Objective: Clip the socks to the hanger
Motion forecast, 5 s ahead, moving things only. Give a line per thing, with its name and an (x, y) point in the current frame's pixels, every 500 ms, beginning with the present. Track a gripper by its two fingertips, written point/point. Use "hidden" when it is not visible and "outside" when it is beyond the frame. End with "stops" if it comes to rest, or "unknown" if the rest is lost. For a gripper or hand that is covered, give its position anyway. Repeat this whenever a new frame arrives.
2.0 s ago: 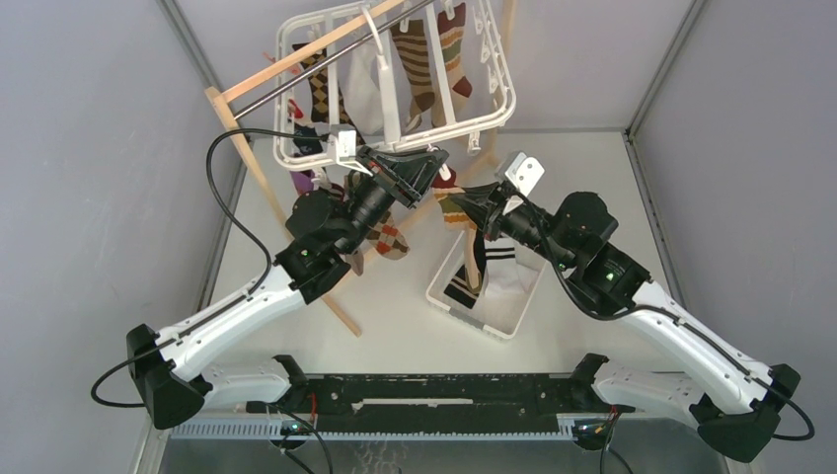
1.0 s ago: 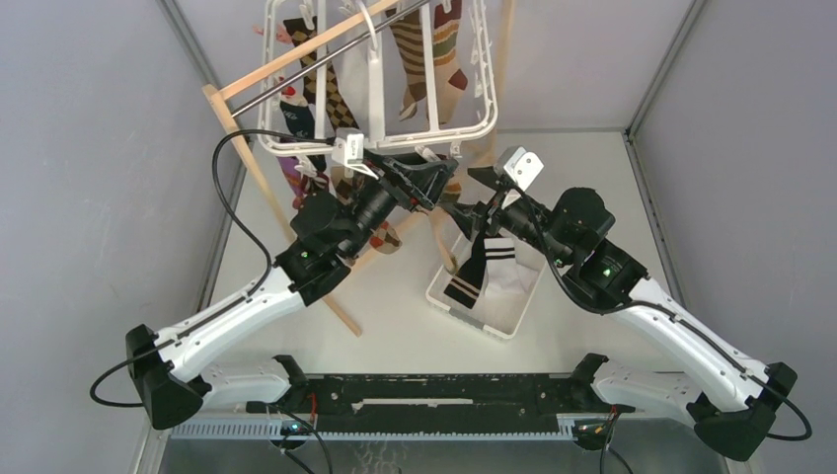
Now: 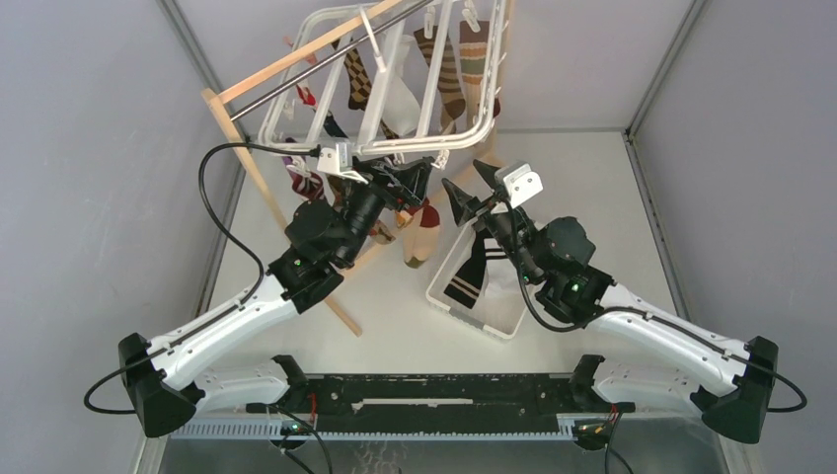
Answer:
beige striped sock with red cuff: (418, 223) (407, 219) (412, 220) (406, 220) (410, 214) (425, 219) (407, 215) (408, 217) (407, 220) stops
robot's left gripper: (401, 154)/(431, 157) (406, 156)/(436, 160) (401, 154)/(431, 155) (406, 155)/(436, 159) (407, 156)/(437, 159) (398, 160)/(433, 172) (389, 172)/(418, 195) (423, 182)/(440, 213) (430, 162)/(444, 194) (443, 160)/(456, 192) (448, 158)/(459, 183)
robot's right gripper: (442, 180)/(472, 161) (437, 180)/(466, 161) (430, 167)/(457, 151) (437, 154)/(448, 148) (439, 158)/(450, 152) (456, 157)/(463, 148) (439, 173)/(444, 164) (432, 184)/(435, 174) (432, 193)/(434, 183) stops

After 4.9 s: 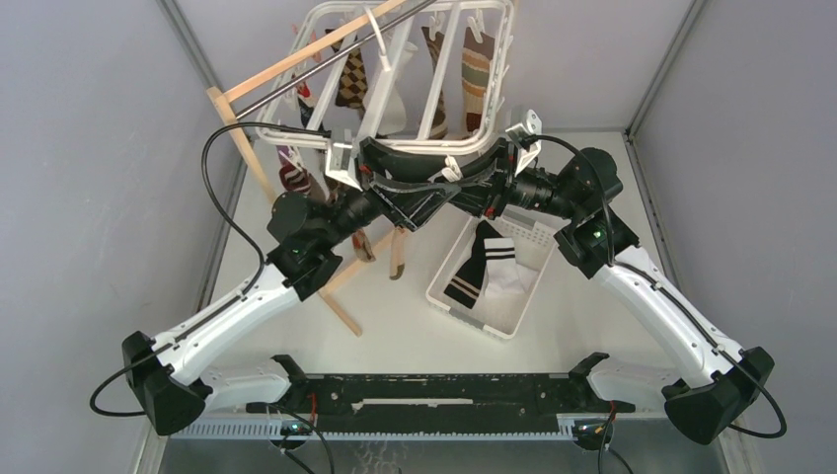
white plastic clip hanger: (390, 77) (391, 77) (386, 79) (386, 79) (382, 76) (382, 75) (382, 76) (407, 78) (413, 76) (411, 61) (422, 53)
wooden stand with metal rail: (361, 138) (361, 138) (360, 138) (360, 139) (360, 139) (360, 139) (359, 139) (373, 139) (379, 138) (382, 133) (382, 131)
beige striped sock with red cuff: (399, 221) (412, 216) (397, 224) (408, 210) (406, 222) (414, 213) (411, 217) (447, 204) (448, 207) (425, 196) (435, 204)
robot's left gripper: (447, 158)/(458, 182) (455, 161)/(459, 172) (457, 167)/(457, 167) (455, 157)/(455, 158) (453, 153)/(454, 153) (452, 154)/(452, 154) (450, 155)/(451, 156) (445, 161)/(450, 170) (442, 157)/(450, 174) (463, 157)/(474, 176) (461, 144)/(480, 153)
robot's right gripper: (430, 193)/(432, 183) (430, 196)/(432, 187) (430, 197)/(432, 185) (429, 214)/(444, 189) (418, 189)/(443, 170) (437, 164)/(451, 158) (443, 164)/(455, 158) (500, 144)/(508, 142) (497, 148)/(505, 145) (484, 151)/(491, 148) (470, 158)/(478, 154)

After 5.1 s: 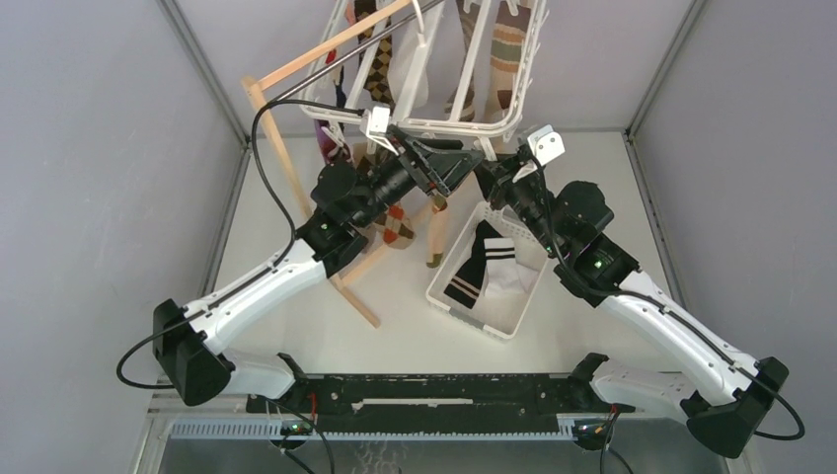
beige striped sock with red cuff: (437, 206) (421, 181) (419, 180) (421, 185) (432, 199) (422, 193) (426, 200) (419, 197) (429, 204) (421, 198) (421, 198)
robot's left gripper: (461, 143)/(481, 152) (461, 142)/(483, 148) (461, 136)/(480, 141) (461, 129)/(476, 133) (467, 131)/(480, 134) (471, 142)/(481, 144) (475, 142)/(476, 142) (476, 146)/(476, 146) stops
robot's right gripper: (470, 158)/(477, 154) (462, 160)/(469, 156) (459, 161)/(466, 156) (459, 161)/(466, 157) (458, 162)/(465, 157) (458, 163)/(465, 158) (457, 166)/(464, 161) (480, 183)/(509, 168) (504, 220)/(529, 219) (489, 258)/(513, 258) (504, 256)/(504, 256)

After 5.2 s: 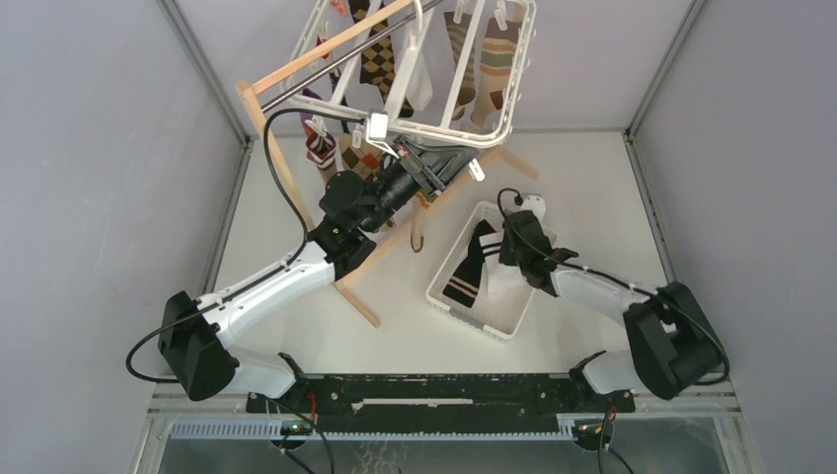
white sock with black stripes: (502, 264) (503, 266) (503, 263) (505, 252) (501, 240) (493, 230) (487, 223) (489, 221) (489, 215) (489, 210) (489, 206)
robot's right gripper: (506, 248)/(507, 248) (492, 243)/(523, 247) (504, 256)/(504, 256) (505, 232)/(505, 232) (502, 221)/(502, 221) (490, 211)/(490, 211) (488, 206)/(488, 206) (491, 209)/(491, 209) (492, 196)/(492, 196) (490, 188)/(490, 188) (491, 184)/(491, 184)

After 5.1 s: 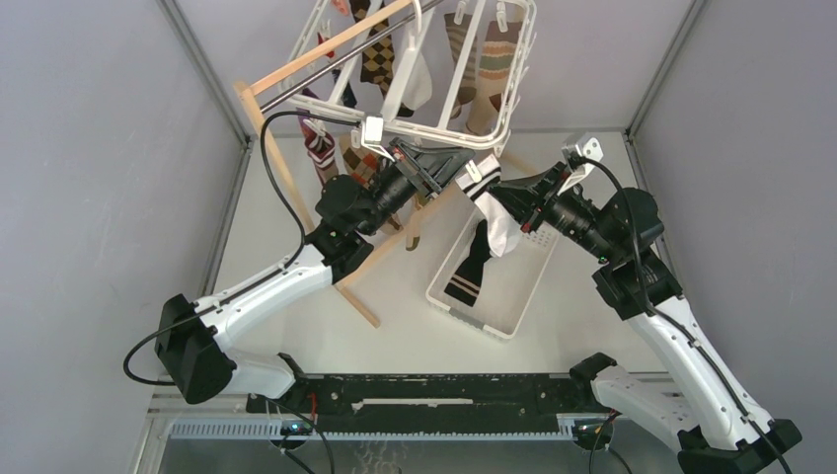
beige striped sock with red cuff: (420, 198) (425, 199) (422, 184) (420, 188) (423, 192) (434, 184) (441, 184) (446, 186) (450, 185) stops
white sock with black stripes: (489, 206) (489, 204) (468, 192) (461, 193) (466, 194) (472, 186) (480, 186) (487, 186) (490, 179) stops
robot's left gripper: (471, 150)/(472, 151) (468, 149)/(474, 151) (450, 164)/(473, 169) (390, 165)/(419, 165) (394, 184)/(422, 191) (478, 170)/(517, 192) (449, 152)/(490, 173) (438, 157)/(477, 177) (434, 154)/(473, 176) stops
robot's right gripper: (491, 183)/(491, 183) (489, 184)/(489, 184) (488, 187)/(510, 171) (523, 172)/(523, 172) (517, 163)/(519, 163) (525, 160)/(528, 159) (511, 165)/(538, 147) (531, 157)/(548, 131) (530, 144)/(539, 116) (534, 118)/(541, 93) (522, 110)/(525, 95)

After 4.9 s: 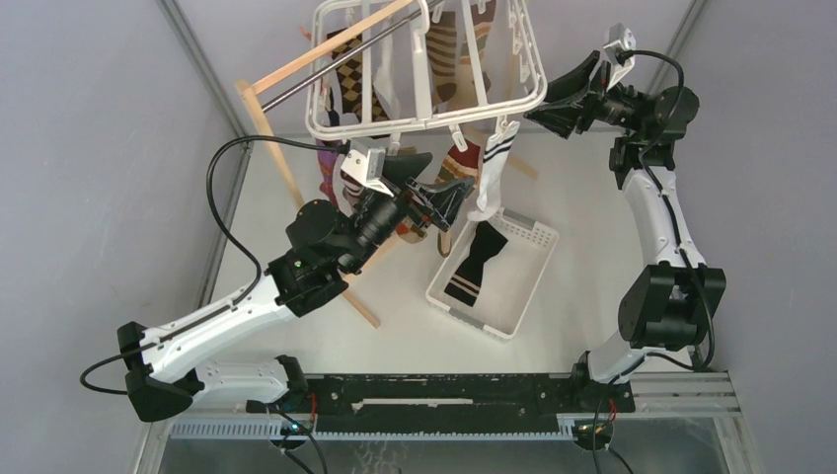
white plastic clip hanger: (424, 56) (420, 56) (416, 55) (420, 64) (430, 76) (420, 76) (409, 76) (424, 78) stops
beige striped sock with red cuff: (456, 183) (448, 187) (439, 191) (421, 196) (399, 203) (405, 199) (396, 202) (409, 201) (394, 196) (404, 201) (390, 203)
white sock with black stripes: (493, 172) (486, 179) (480, 187) (464, 203) (445, 226) (441, 221) (432, 220) (443, 226) (425, 216) (430, 220) (430, 220)
robot's left gripper: (432, 155)/(472, 176) (431, 154)/(470, 175) (428, 153)/(467, 174) (434, 157)/(472, 180) (440, 163)/(475, 186) (442, 154)/(484, 171) (444, 146)/(490, 160) (406, 169)/(450, 180) (374, 188)/(406, 200) (440, 186)/(478, 199) (437, 164)/(478, 176)
robot's right gripper: (525, 113)/(529, 92) (519, 114)/(521, 103) (517, 117)/(517, 116) (486, 153)/(487, 152) (476, 180)/(476, 179) (470, 177)/(471, 176) (471, 175)/(472, 174) (471, 179)/(471, 178) (467, 179)/(468, 178) (465, 183)/(465, 182) (462, 185)/(463, 184)

